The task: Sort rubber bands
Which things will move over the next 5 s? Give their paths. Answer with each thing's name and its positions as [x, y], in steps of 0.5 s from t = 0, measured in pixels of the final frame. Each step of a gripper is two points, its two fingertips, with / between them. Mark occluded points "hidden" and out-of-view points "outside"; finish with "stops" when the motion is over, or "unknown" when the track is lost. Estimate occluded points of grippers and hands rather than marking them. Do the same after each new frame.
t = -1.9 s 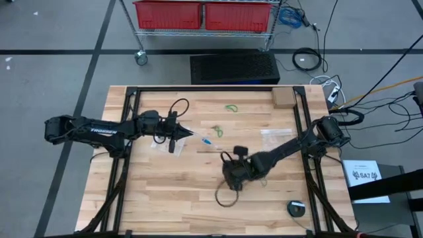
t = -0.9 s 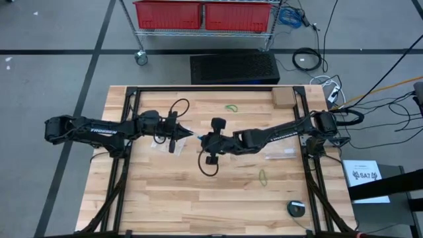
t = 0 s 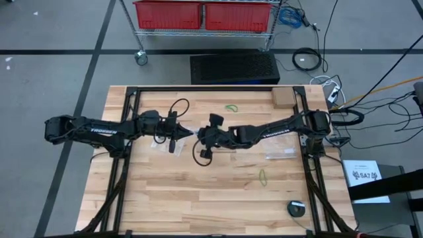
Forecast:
clear zip bag with bright blue bands: [206, 141] [204, 143] [200, 154] [197, 164] [198, 166] [198, 166] [198, 165] [206, 169] stops
blue rubber band: [197, 134] hidden hidden [200, 164] [202, 165] [202, 165] [204, 163] [208, 177] stops
robot's left gripper: [193, 134]/[193, 134] [193, 136]/[193, 136] [190, 143]/[190, 143] [186, 164]/[186, 166] [187, 171]/[183, 178] [186, 174]/[183, 180] [182, 178]/[182, 180] [183, 159]/[183, 159] [185, 172]/[185, 172] [196, 173]/[196, 173] [196, 170]/[195, 170]
robot's right gripper: [198, 134]/[198, 132] [200, 135]/[201, 129] [222, 161]/[222, 160] [228, 185]/[228, 185] [229, 184]/[229, 184] [215, 158]/[215, 158] [215, 152]/[215, 152] [222, 179]/[222, 179] [212, 153]/[212, 153] [221, 153]/[221, 153] [224, 157]/[224, 157]

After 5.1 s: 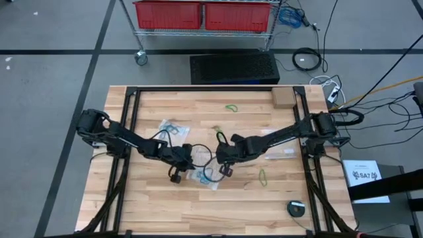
clear zip bag with bright blue bands: [206, 171] [204, 169] [195, 172] [188, 173] [188, 164] [186, 166] [182, 164] stops
blue rubber band: [204, 176] [202, 173] [190, 176] [181, 177] [181, 169] hidden hidden hidden [174, 166] stops
clear zip bag: [278, 143] [278, 143] [278, 143] [278, 143] [278, 143] [278, 143] [278, 143] [278, 143] [275, 145] [265, 149] [252, 151]
robot's left gripper: [194, 169]/[194, 169] [193, 163]/[193, 163] [186, 171]/[186, 171] [173, 165]/[173, 166] [182, 162]/[182, 162] [196, 169]/[196, 169] [187, 170]/[186, 170] [194, 164]/[194, 164] [197, 155]/[197, 156] [199, 141]/[199, 142] [201, 139]/[201, 141]
robot's right gripper: [224, 157]/[224, 157] [227, 156]/[227, 156] [215, 170]/[215, 170] [222, 164]/[222, 164] [225, 157]/[225, 157] [231, 157]/[231, 157] [249, 154]/[249, 154] [277, 163]/[278, 160] [276, 157]/[278, 152] [270, 153]/[271, 152] [251, 156]/[251, 156]

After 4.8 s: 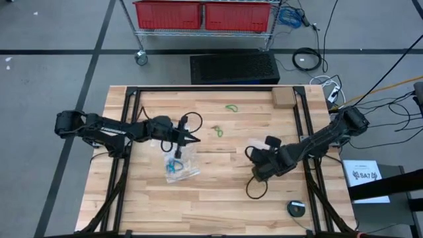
clear zip bag: [260, 151] [241, 150] [229, 149] [227, 149] [226, 149] [225, 148] [223, 146] stops
robot's left gripper: [200, 141]/[200, 141] [204, 142]/[203, 148] [214, 141]/[213, 148] [219, 141]/[218, 148] [220, 143]/[219, 145] [219, 144]/[219, 144] [219, 142]/[219, 142] [219, 142]/[219, 142] [219, 138]/[219, 138] stops
robot's right gripper: [259, 157]/[259, 157] [237, 152]/[237, 152] [232, 149]/[232, 149] [232, 148]/[232, 148] [231, 149]/[231, 149] [225, 144]/[226, 140] [220, 144]/[221, 139] [222, 143]/[223, 142] [234, 150]/[234, 150] [244, 158]/[245, 157] [240, 158]/[241, 154]

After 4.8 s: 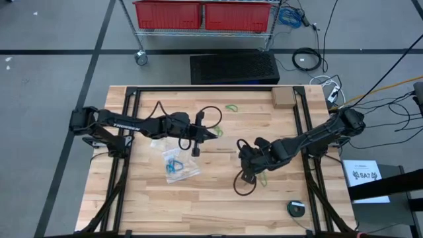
robot's right gripper: [245, 165]/[247, 160] [235, 145]/[235, 145] [230, 140]/[230, 140] [231, 141]/[231, 141] [228, 142]/[228, 142] [225, 139]/[225, 139] [222, 143]/[222, 143] [216, 144]/[219, 136] [215, 142]/[216, 142] [211, 142]/[213, 137] [216, 156]/[218, 146]

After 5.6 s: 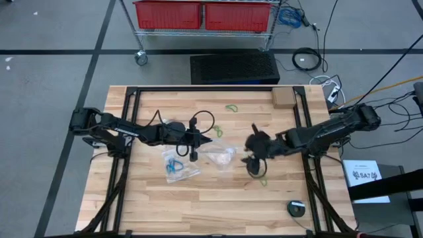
clear zip bag: [219, 154] [219, 154] [219, 154] [219, 154] [219, 155] [218, 155] [218, 152] [213, 141] [203, 129] stops
light green rubber band: [263, 178] hidden hidden hidden hidden hidden hidden hidden [209, 128] stops
robot's left gripper: [212, 140]/[212, 140] [212, 140]/[212, 140] [212, 140]/[212, 140] [212, 140]/[212, 140] [212, 141]/[212, 141] [212, 142]/[212, 142] [213, 141]/[213, 141] [204, 132]/[204, 133] [188, 122]/[188, 122] stops
robot's right gripper: [240, 160]/[244, 151] [260, 179]/[267, 172] [258, 183]/[266, 176] [260, 176]/[260, 176] [235, 149]/[235, 148] [219, 147]/[219, 147] [218, 152]/[219, 146] [224, 148]/[226, 138] [232, 127]/[235, 119] [232, 113]/[235, 107] [232, 110]/[234, 107]

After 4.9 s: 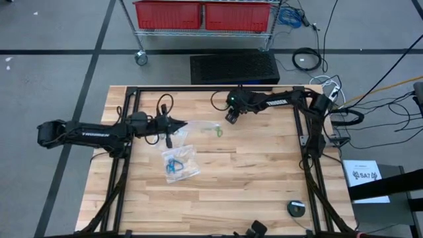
green rubber band: hidden hidden [221, 132] [213, 129] [205, 126] [199, 124] [202, 131] [200, 130] stops
twisted green rubber band: [218, 132] [218, 132] [218, 132] hidden hidden hidden hidden [218, 132] hidden hidden [210, 137]
robot's right gripper: [231, 111]/[235, 106] [234, 115]/[234, 115] [224, 132]/[224, 132] [211, 125]/[211, 125] [202, 128]/[202, 128] [203, 124]/[203, 122] [202, 129]/[203, 126] [228, 129]/[229, 126] [218, 131]/[223, 123] [213, 132]/[217, 126] [215, 142]/[215, 141]

